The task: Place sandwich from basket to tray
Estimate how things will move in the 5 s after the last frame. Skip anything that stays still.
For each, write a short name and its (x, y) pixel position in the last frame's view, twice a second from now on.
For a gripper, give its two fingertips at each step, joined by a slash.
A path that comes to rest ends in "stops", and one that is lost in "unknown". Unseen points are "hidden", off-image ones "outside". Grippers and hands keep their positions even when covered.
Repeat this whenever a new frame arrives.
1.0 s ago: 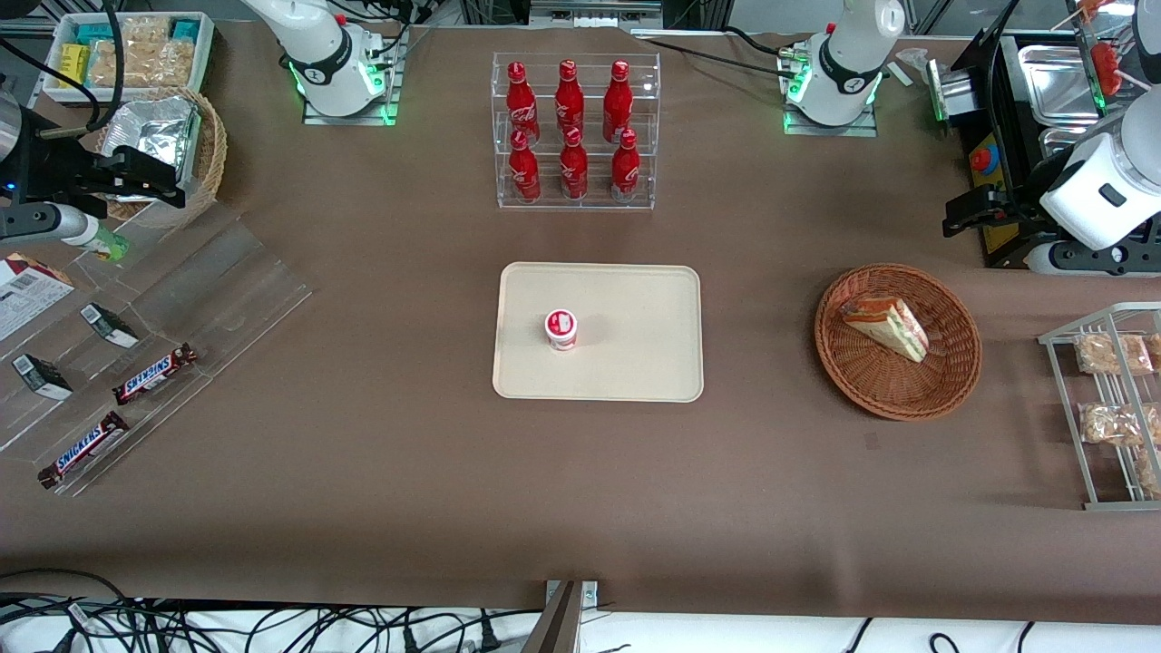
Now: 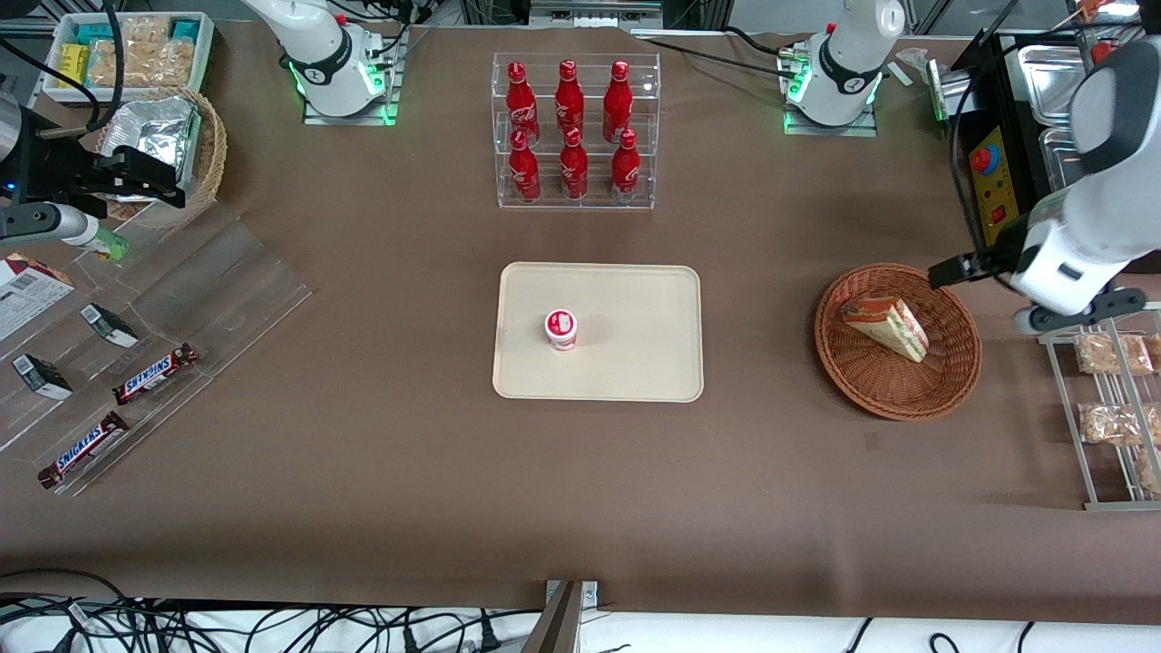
wrapped triangular sandwich: (889, 326) (889, 326) (889, 326) (889, 326) (889, 326) (889, 326) (898, 326) (922, 320) (880, 312) (740, 305) (673, 321)
gripper: (931, 285)/(992, 270) (913, 319)/(957, 285) (903, 333)/(933, 293) (882, 334)/(908, 296) (879, 337)/(904, 299) (882, 333)/(896, 311) (894, 332)/(903, 319) (924, 314)/(935, 308) (869, 300)/(883, 298) (736, 280)/(750, 282) (662, 302)/(674, 302)

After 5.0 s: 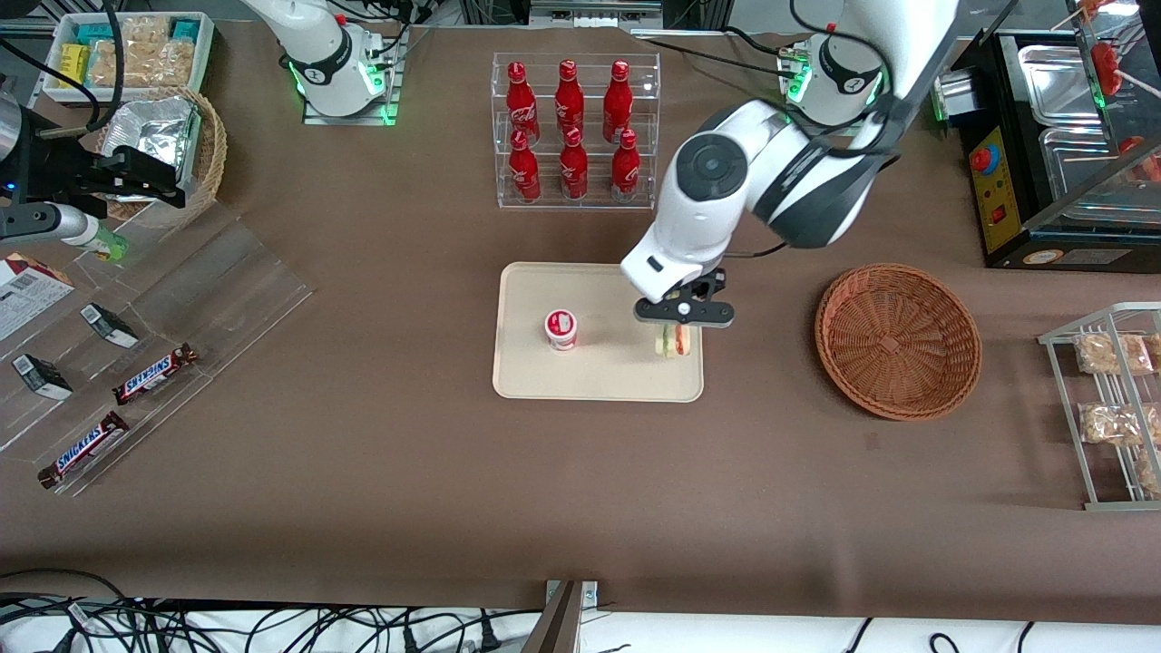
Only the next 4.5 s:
gripper: (664, 300)/(676, 301) (646, 322)/(656, 322) (649, 320)/(660, 320) (650, 317)/(660, 317) (631, 319)/(673, 317) (673, 336)/(728, 322) (744, 350)/(801, 323) (819, 322)/(881, 300) (908, 287)/(976, 275) (985, 242)/(1059, 244)

